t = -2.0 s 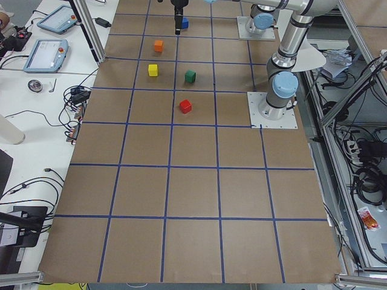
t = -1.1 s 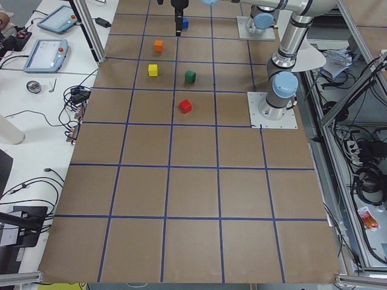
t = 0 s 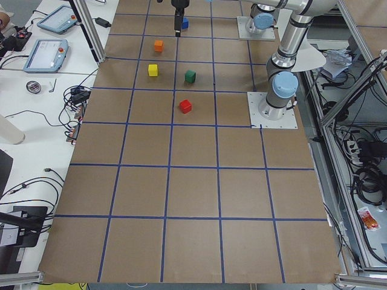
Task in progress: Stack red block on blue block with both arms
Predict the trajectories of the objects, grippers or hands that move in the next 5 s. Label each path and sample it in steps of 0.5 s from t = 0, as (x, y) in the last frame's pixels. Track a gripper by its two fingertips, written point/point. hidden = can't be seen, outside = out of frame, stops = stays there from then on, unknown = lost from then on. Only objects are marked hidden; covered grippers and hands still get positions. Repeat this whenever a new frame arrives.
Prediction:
red block: (186, 106) (186, 106) (186, 106) (186, 106) (186, 106) (186, 106) (186, 106) (184, 106) (171, 95) (172, 76) (174, 58)
robot's left gripper: (178, 37)/(180, 26) (181, 41)/(183, 29) (181, 66)/(182, 53) (179, 86)/(182, 74) (179, 99)/(185, 87) (178, 106)/(186, 95) (182, 110)/(189, 99) (182, 110)/(187, 103) (168, 98)/(172, 91) (164, 70)/(166, 63) (173, 56)/(174, 50)

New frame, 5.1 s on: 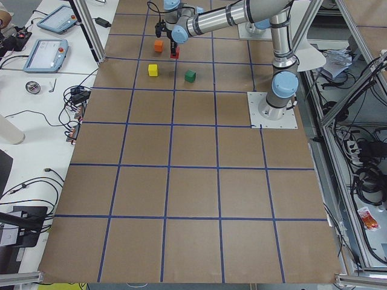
robot's left gripper: (175, 56)/(176, 50) (179, 59)/(179, 53) (167, 56)/(169, 46) (166, 42)/(168, 30) (177, 40)/(179, 27) (183, 44)/(185, 32) (178, 44)/(180, 31) (169, 38)/(171, 26) (166, 37)/(168, 24) stops
robot's right gripper: outside outside outside outside outside outside (182, 17)/(181, 9) (177, 39)/(175, 31) (180, 54)/(177, 46) (180, 59)/(178, 51) (180, 61)/(178, 53)

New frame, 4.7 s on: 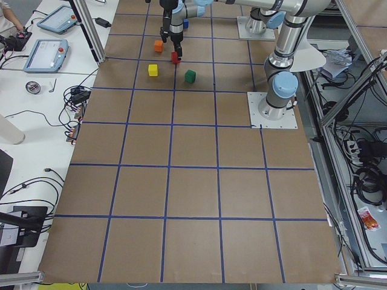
red block: (175, 57) (175, 44) (175, 30) (176, 17) (182, 7) (182, 9) (182, 11) (183, 13) stops
robot's right gripper: (180, 60)/(178, 52) (180, 60)/(178, 54) (177, 48)/(176, 42) (180, 18)/(180, 13) (186, 9)/(186, 4) (189, 9)/(188, 5) (188, 13)/(186, 9) (187, 14)/(186, 10) stops

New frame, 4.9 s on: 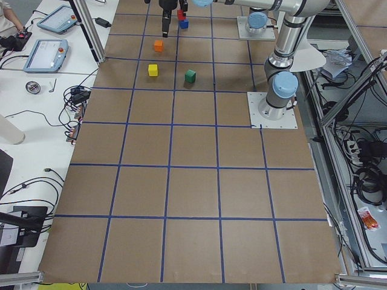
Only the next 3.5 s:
robot's right gripper: (186, 16)/(184, 13) (186, 16)/(185, 13) (187, 17)/(185, 13) (187, 16)/(185, 11) (189, 10)/(187, 3) outside outside outside

